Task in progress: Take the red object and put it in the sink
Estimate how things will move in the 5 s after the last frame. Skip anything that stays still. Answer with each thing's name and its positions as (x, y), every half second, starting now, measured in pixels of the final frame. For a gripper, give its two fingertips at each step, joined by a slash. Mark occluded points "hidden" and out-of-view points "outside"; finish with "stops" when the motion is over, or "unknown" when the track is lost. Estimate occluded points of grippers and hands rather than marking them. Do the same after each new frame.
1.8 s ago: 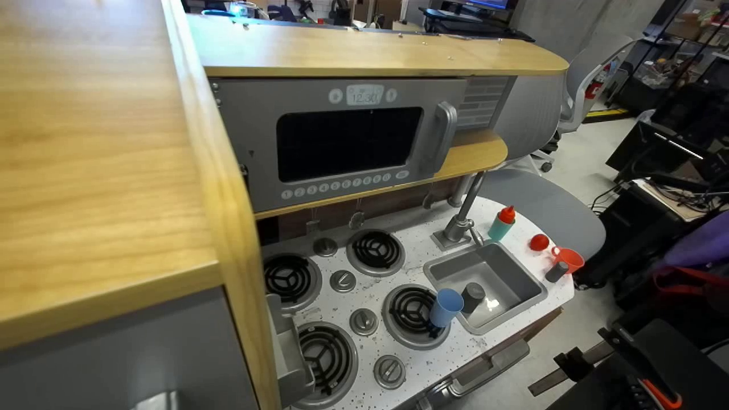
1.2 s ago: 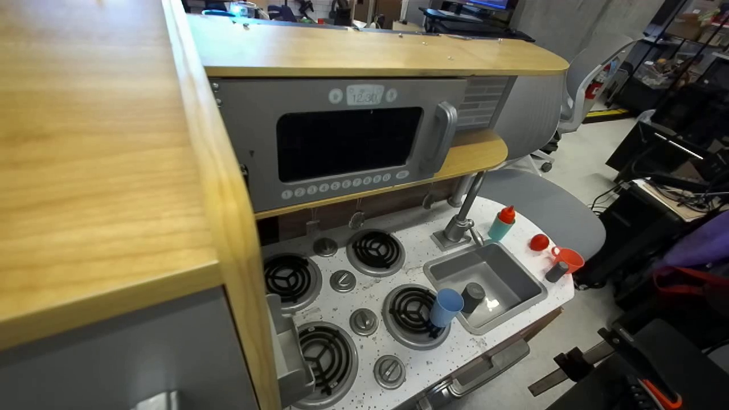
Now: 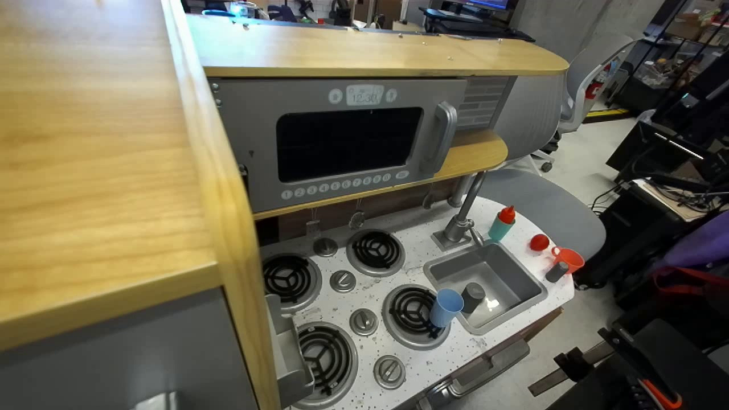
gripper: (692, 120)/(670, 120) (660, 129)/(636, 127) (622, 159)/(600, 162) (603, 187)/(583, 193) (595, 210)/(577, 219) (580, 223)/(563, 233) (562, 234)/(545, 244) (555, 236)/(537, 248) (553, 240)/(535, 251) (540, 242)/(530, 249) (539, 233)/(529, 240)

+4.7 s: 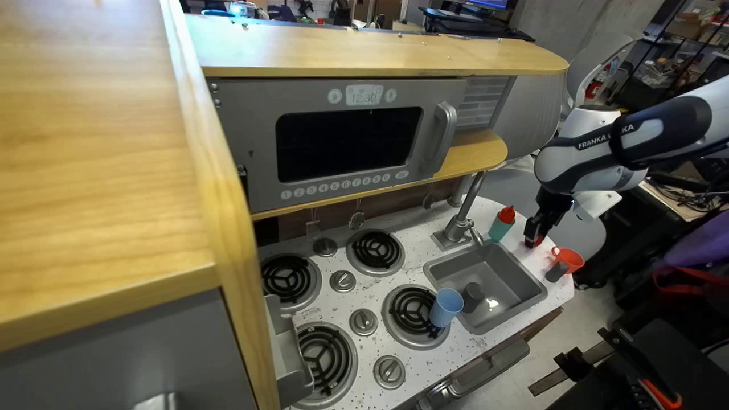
red toy tomato: (534, 239) (534, 233) (518, 233) (511, 243) (516, 247) (504, 250) (500, 261) (496, 270) (496, 282) (495, 289) (491, 290)
gripper: (539, 238)/(529, 245) (540, 233)/(530, 240) (522, 233)/(512, 240) (516, 244)/(504, 250) (521, 248)/(509, 254) (511, 250)/(497, 256) (507, 260)/(493, 265) (502, 270)/(487, 275) (504, 282)/(489, 287) (503, 291)/(488, 296) (501, 284)/(480, 293)

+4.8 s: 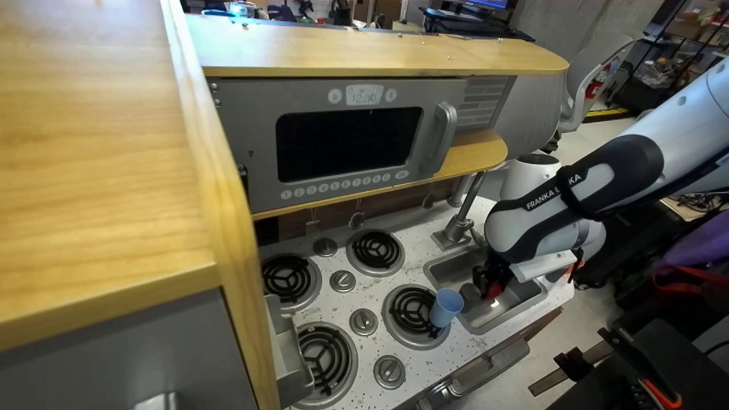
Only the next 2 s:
gripper: (499, 288)/(484, 295) (506, 277)/(478, 287) (517, 262)/(488, 271) (562, 241)/(531, 248) (629, 203)/(599, 207)

